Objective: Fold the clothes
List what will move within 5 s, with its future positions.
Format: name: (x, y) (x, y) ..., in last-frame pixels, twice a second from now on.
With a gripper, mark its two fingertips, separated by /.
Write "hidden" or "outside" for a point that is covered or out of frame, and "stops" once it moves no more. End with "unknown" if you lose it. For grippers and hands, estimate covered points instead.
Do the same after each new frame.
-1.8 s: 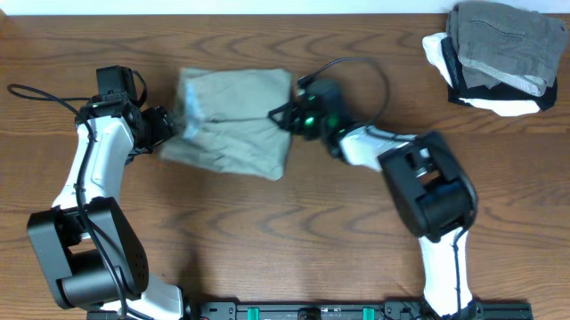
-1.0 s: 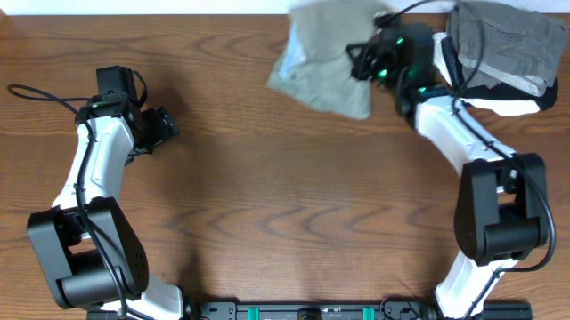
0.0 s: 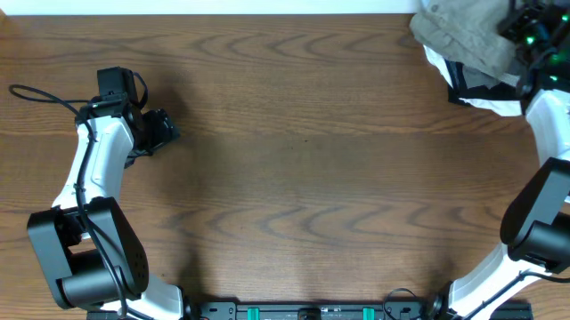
folded khaki shorts: (472, 32) (501, 20) (522, 23) (523, 24) (524, 25) (525, 26) (525, 26) (525, 26) (525, 23) (523, 29) (519, 36)
robot's right gripper: outside outside outside (537, 16)/(566, 43) (535, 45)/(568, 73) (501, 63)/(522, 78) (496, 66)/(514, 79) (492, 69)/(514, 73) (524, 53)/(524, 53) (503, 39)/(503, 39) (457, 35)/(462, 35)

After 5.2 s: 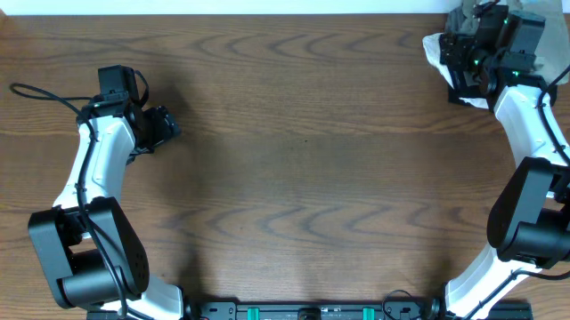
robot's right gripper: (440, 38)/(472, 39) (420, 32)/(449, 25) outside (492, 12)/(533, 26) (484, 29)/(523, 40) outside (505, 27)/(544, 41) outside/(555, 4) outside (360, 45)/(368, 1) (370, 55)/(386, 2)

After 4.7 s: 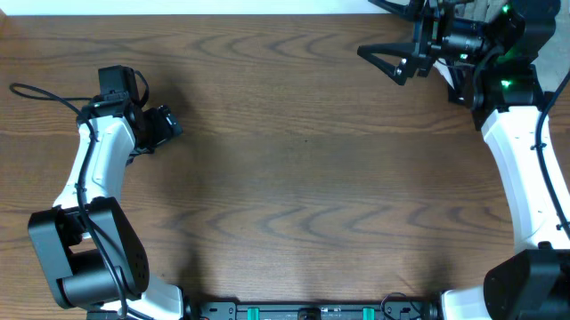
robot's right gripper: (361, 51)/(370, 2) (372, 73)/(399, 26) (408, 117)/(459, 58) (384, 167)/(422, 126) (374, 205)/(409, 171) (372, 210)/(407, 178) (388, 191)/(435, 170) (406, 182)/(456, 173) stops

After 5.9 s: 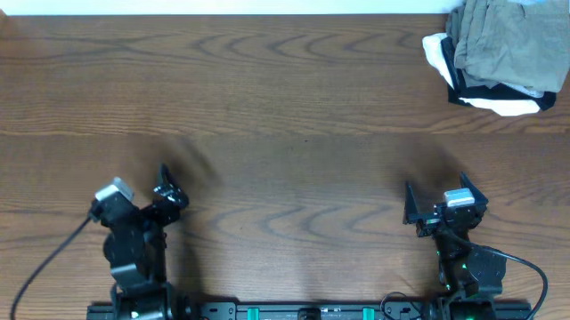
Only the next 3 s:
robot's left gripper: (126, 186)/(164, 167) (132, 191)/(170, 175) (133, 189)/(174, 176) (131, 187)/(178, 178) stops

